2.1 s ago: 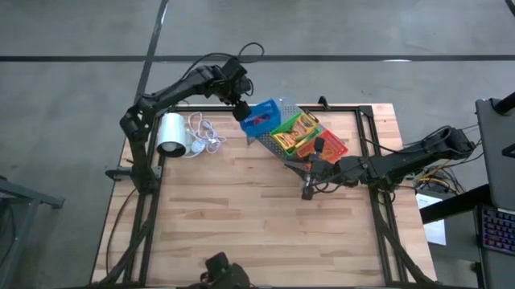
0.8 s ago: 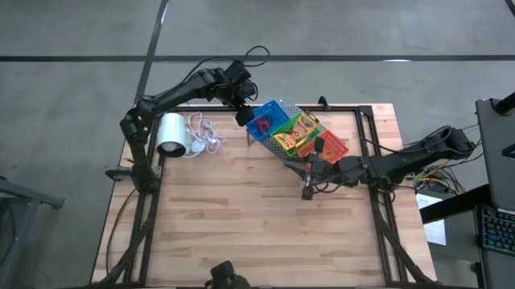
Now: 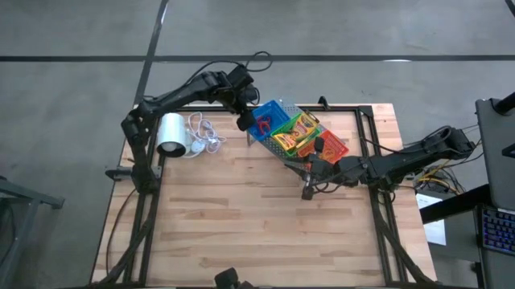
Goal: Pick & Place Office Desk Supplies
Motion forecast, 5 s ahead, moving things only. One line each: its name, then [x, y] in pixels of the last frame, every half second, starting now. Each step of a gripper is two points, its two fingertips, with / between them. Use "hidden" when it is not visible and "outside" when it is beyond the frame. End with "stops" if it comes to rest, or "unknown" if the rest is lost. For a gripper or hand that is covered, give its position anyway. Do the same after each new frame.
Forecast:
robot's left gripper: [246, 109]/[251, 119] [248, 114]/[251, 119] [251, 117]/[251, 117] [255, 115]/[256, 116] [254, 115]/[255, 116] [254, 118]/[255, 118] [254, 118]/[255, 119] [252, 117]/[258, 121] [251, 113]/[258, 119] [248, 109]/[253, 117] [248, 119]/[251, 130]

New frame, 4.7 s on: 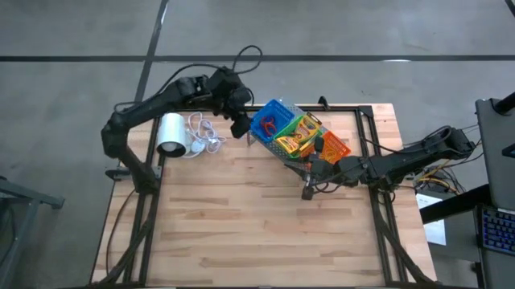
robot's left gripper: [248, 110]/[252, 120] [241, 125]/[243, 137] [224, 138]/[224, 151] [209, 156]/[208, 169] [206, 160]/[205, 172] [201, 167]/[200, 180] stops
robot's right gripper: [284, 164]/[285, 160] [284, 164]/[285, 160] [284, 164]/[285, 160] [284, 164]/[285, 160] [284, 164]/[285, 160] [284, 164]/[285, 160] [284, 164]/[285, 160] [284, 164]/[285, 160] [288, 180]/[288, 175] [315, 208]/[315, 204] [336, 230]/[334, 226]

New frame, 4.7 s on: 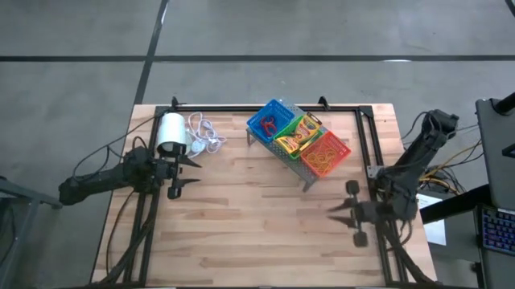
robot's right gripper: [325, 213]/[325, 209] [332, 219]/[329, 215] [336, 213]/[334, 210] [340, 211]/[338, 208] [347, 210]/[344, 207] stops

